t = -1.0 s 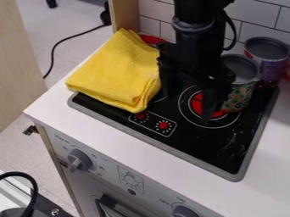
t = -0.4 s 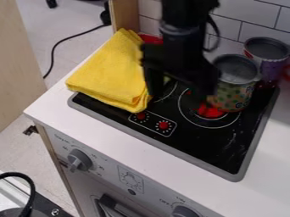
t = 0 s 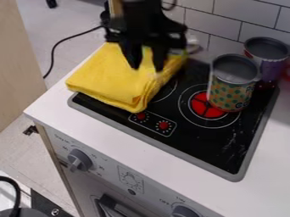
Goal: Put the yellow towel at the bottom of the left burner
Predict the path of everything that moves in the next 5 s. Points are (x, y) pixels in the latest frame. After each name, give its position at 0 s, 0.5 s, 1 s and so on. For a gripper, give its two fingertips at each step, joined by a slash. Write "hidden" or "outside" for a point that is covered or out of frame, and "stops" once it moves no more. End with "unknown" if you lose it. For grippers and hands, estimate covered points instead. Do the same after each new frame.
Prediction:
yellow towel: (127, 72) (127, 72) (127, 71) (128, 70) (125, 79) (121, 92) (118, 104) (104, 116) (99, 117) (107, 111) (111, 110)
black robot gripper: (135, 69)/(159, 71) (129, 62)/(139, 62) (137, 70)/(143, 71) (136, 75)/(143, 75) (134, 86)/(141, 86) (131, 98)/(138, 99) (129, 111)/(136, 111) (114, 119)/(122, 120) (110, 115)/(118, 116) (119, 99)/(127, 99) (121, 82)/(129, 82)

